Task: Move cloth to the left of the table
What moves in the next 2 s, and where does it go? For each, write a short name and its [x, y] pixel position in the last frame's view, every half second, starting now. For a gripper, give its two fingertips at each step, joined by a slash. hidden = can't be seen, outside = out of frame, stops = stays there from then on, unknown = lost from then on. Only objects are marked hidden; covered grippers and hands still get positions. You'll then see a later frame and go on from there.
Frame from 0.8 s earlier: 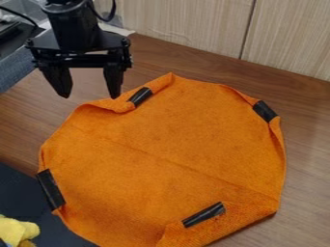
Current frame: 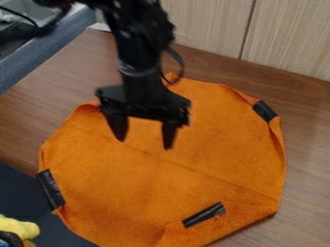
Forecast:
orange cloth with black tape: [163, 163] [164, 159] [165, 156] [152, 130] [138, 105]
black robot gripper: [121, 141]/[168, 149] [135, 139]/[177, 147] [149, 138]/[186, 144] [139, 114]/[174, 120] [130, 91]/[161, 95]

